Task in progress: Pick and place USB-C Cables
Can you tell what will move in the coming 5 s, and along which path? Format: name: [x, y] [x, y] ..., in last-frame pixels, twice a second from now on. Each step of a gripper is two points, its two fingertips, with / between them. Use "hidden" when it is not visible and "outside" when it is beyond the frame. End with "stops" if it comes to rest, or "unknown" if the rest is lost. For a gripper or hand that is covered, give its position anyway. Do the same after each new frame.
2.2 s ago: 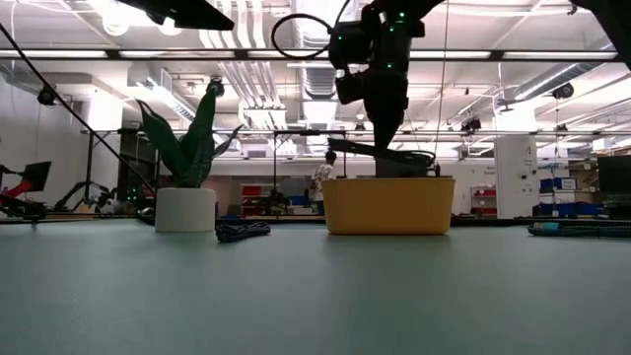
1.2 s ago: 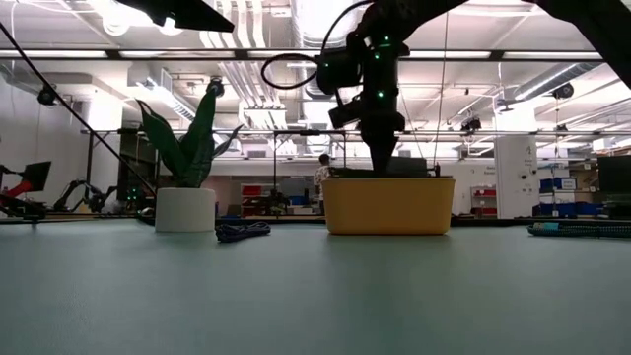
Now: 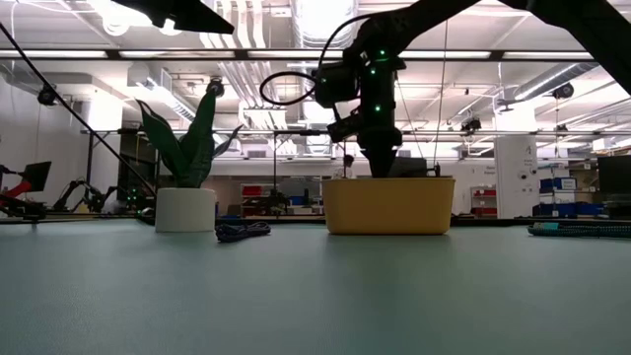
robot's right gripper: [378, 189]/[378, 189] [383, 196]/[383, 196] [380, 197]/[380, 197] [385, 205]/[385, 204] [381, 206]/[381, 206] [377, 206]/[377, 206] [379, 208]/[378, 208] [379, 214]/[378, 213] [377, 215]/[377, 214] [375, 207]/[375, 206] [375, 160]/[375, 159]

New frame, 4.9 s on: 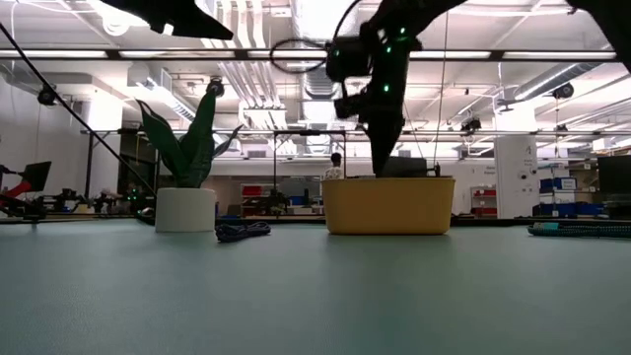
purple braided cable: [243, 232] [243, 232] [243, 232] [243, 232] [243, 232] [243, 232] [240, 231] [240, 230] [251, 180] [259, 94] [259, 5]
robot's left gripper: [227, 36]/[230, 37] [223, 53]/[228, 49] [229, 104]/[237, 93] [251, 158]/[261, 155] [242, 215]/[252, 221] [238, 220]/[253, 223] [238, 231]/[248, 234] [243, 229]/[245, 229] [254, 178]/[256, 178] [270, 86]/[272, 85] outside
robot's right gripper: [376, 171]/[377, 170] [361, 116]/[362, 117] [354, 84]/[355, 86] [360, 85]/[360, 86] [360, 82]/[361, 81] [361, 84]/[361, 84] [362, 86]/[362, 85] [363, 87]/[363, 87] [363, 88]/[363, 88] [359, 75]/[358, 76] [359, 29]/[357, 33]

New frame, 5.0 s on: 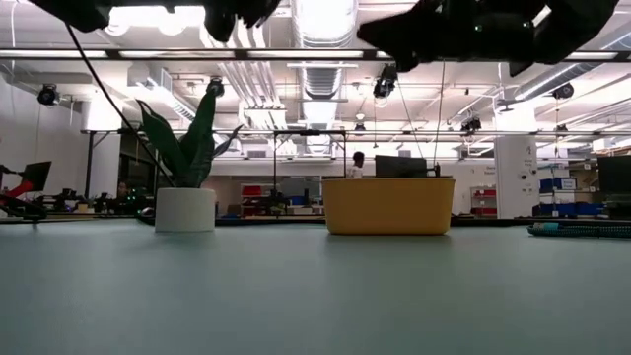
purple braided cable: [259, 5] hidden hidden hidden hidden hidden hidden hidden [293, 14] [314, 64] [343, 106]
robot's left gripper: outside outside outside outside outside outside outside outside outside [235, 7]/outside [225, 15]/[225, 1]
robot's right gripper: [359, 29]/[357, 33] outside outside outside outside outside outside outside outside [303, 54]/[303, 55] [332, 108]/[331, 109]

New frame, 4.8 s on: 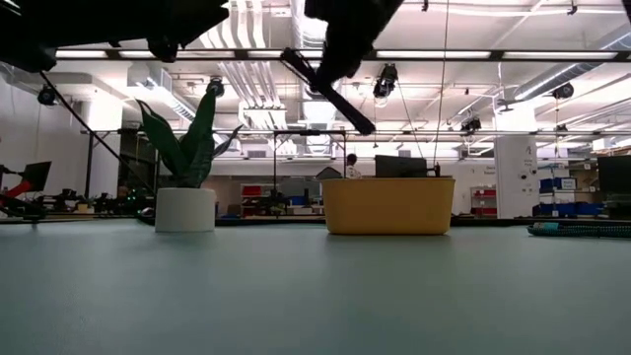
purple braided cable: [328, 92] [366, 127] [370, 142] [375, 157] [380, 172] [376, 177] [373, 183] hidden hidden hidden hidden
robot's left gripper: [227, 10]/outside [225, 15]/[225, 2] [224, 26]/[227, 15] stops
robot's right gripper: [314, 87]/[314, 88] [354, 129]/[354, 130] [371, 147]/[371, 147] [377, 154]/[377, 154] [376, 179]/[376, 179] [372, 187]/[372, 187] [366, 193]/[365, 193] [365, 198]/[365, 198] [365, 198]/[365, 198] [372, 208]/[371, 208] [371, 210]/[370, 210]

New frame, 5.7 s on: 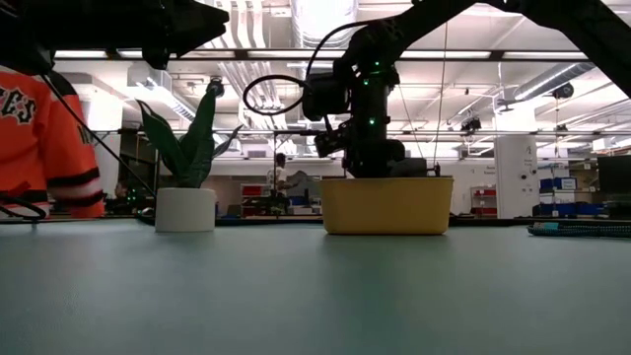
robot's left gripper: [224, 27]/[227, 16] [224, 27]/[227, 17] [224, 27]/[227, 17] [224, 27]/[227, 17] [224, 28]/[227, 17] [224, 28]/[226, 15] [224, 24]/[226, 10] [245, 6]/outside outside [379, 0]/outside [412, 23]/[425, 13]
robot's right gripper: [367, 210]/[367, 210] [367, 211]/[367, 211] [369, 215]/[368, 215] [368, 210]/[366, 209] [364, 171]/[364, 171] [366, 124]/[365, 127] [353, 88]/[352, 94] [363, 76]/[360, 81] [412, 31]/[407, 37] outside outside

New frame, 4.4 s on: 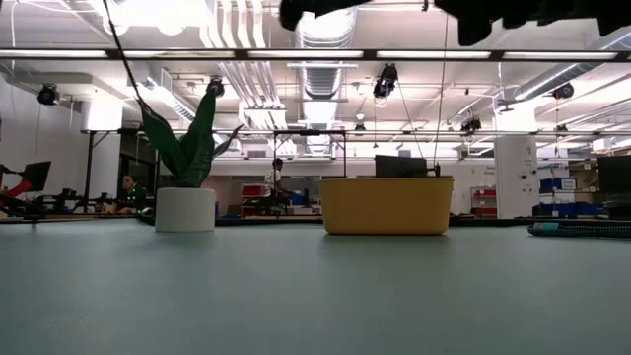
teal braided cable: [584, 230] [584, 230] [584, 230] [584, 230] [584, 230] [584, 230] [584, 230] [584, 230] [584, 230] [566, 210] [549, 191]
robot's left gripper: outside [410, 14]/[423, 2] [405, 59]/[417, 53] [394, 56]/[404, 52] [370, 44]/[379, 40] [324, 21]/[330, 14] [296, 5]/outside [295, 9]/outside stops
robot's right gripper: outside outside [473, 56]/[471, 59] [499, 124]/[501, 125] [549, 167]/[552, 166] [565, 192]/[570, 189] [569, 218]/[570, 212] [557, 233]/[558, 227] [554, 238]/[556, 233] [549, 235]/[550, 235] [532, 194]/[533, 195]

